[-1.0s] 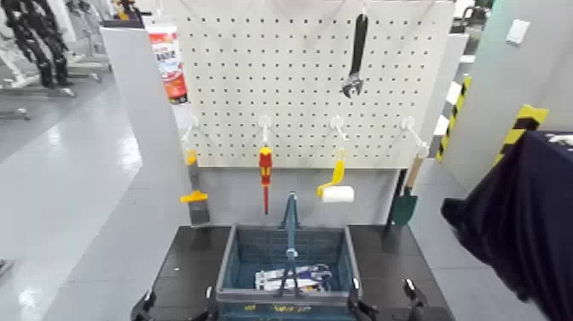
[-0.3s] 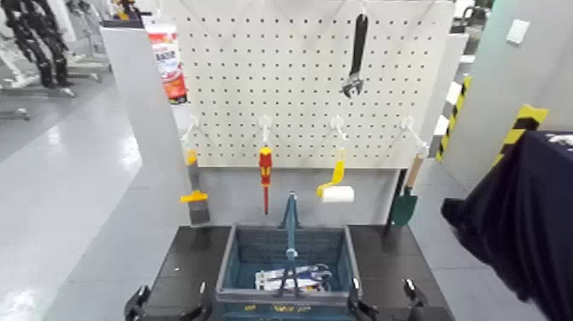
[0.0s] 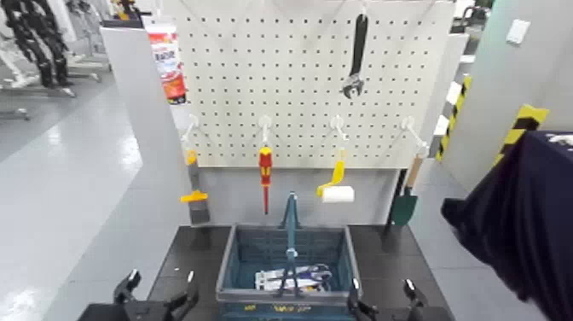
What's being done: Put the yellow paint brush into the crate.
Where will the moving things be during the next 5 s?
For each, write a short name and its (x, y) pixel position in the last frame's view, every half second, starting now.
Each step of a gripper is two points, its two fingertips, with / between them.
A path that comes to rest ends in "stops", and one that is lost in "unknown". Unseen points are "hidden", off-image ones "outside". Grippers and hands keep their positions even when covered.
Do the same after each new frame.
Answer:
robot's left gripper: (139, 276)/(194, 277) (116, 243)/(166, 246) (122, 218)/(165, 226) (138, 198)/(175, 210) (154, 186)/(187, 199) (170, 175)/(200, 190) (181, 172)/(208, 188) (186, 172)/(208, 186) (199, 173)/(207, 177) stops

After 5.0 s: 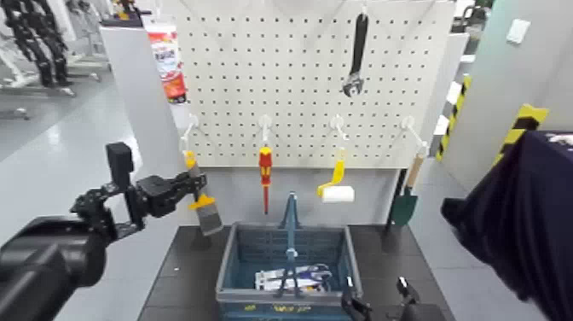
yellow and gray paint brush: (201, 195) (199, 181) (208, 176) (224, 183) (247, 212) (262, 240) (265, 252) (268, 265) (256, 262) stops
robot's left gripper: (200, 176)/(203, 178) (197, 163)/(200, 165) (205, 156)/(208, 158) (215, 159)/(217, 160) (241, 190)/(244, 190) (258, 224)/(261, 224) (269, 238)/(273, 238) (259, 236)/(278, 233) (235, 219)/(267, 220) (209, 204)/(249, 209) (183, 215)/(230, 221)

